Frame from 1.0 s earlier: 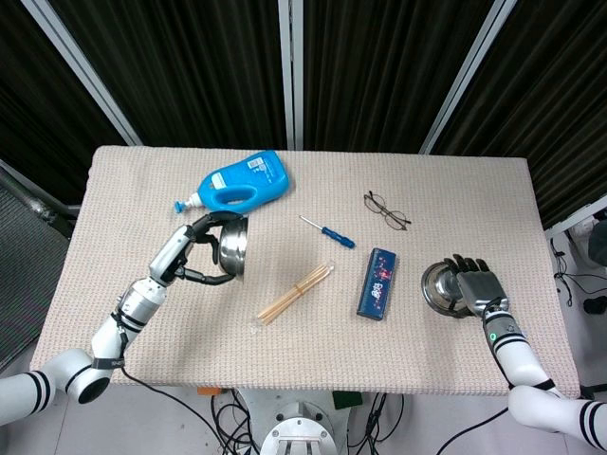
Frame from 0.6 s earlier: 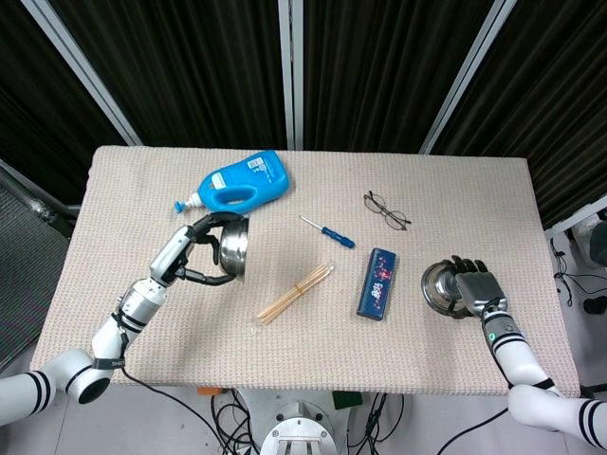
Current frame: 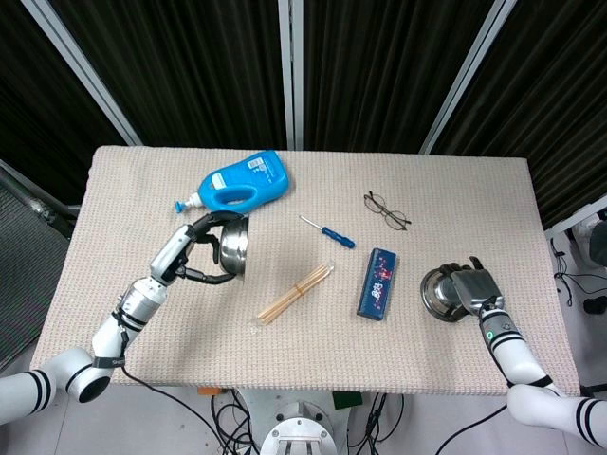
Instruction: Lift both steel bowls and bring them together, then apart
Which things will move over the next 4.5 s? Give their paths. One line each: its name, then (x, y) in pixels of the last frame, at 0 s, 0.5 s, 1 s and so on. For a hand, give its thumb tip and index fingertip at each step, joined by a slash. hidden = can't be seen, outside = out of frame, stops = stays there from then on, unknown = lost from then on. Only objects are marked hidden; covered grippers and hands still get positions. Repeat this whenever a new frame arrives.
steel bowl: (233, 246) (232, 243) (230, 212) (259, 208) (289, 199) (278, 187) (297, 196) (218, 208) (194, 258) (203, 272)
steel bowl: (446, 294) (444, 265) (390, 217) (341, 195) (327, 192) (342, 191) (322, 195) (421, 209) (455, 272) (464, 300)
left robot hand: (234, 276)/(242, 217) (233, 272)/(240, 211) (234, 241)/(229, 184) (263, 237)/(261, 177) (291, 229)/(288, 168) (283, 218)/(278, 155) (298, 227)/(298, 165) (219, 236)/(213, 176) (188, 282)/(200, 229) (196, 294)/(215, 234)
right robot hand: (446, 316)/(441, 269) (438, 293)/(446, 240) (376, 247)/(393, 187) (331, 226)/(344, 165) (318, 224)/(330, 161) (335, 223)/(346, 160) (310, 227)/(318, 165) (407, 242)/(424, 181) (448, 300)/(454, 240) (461, 326)/(464, 263)

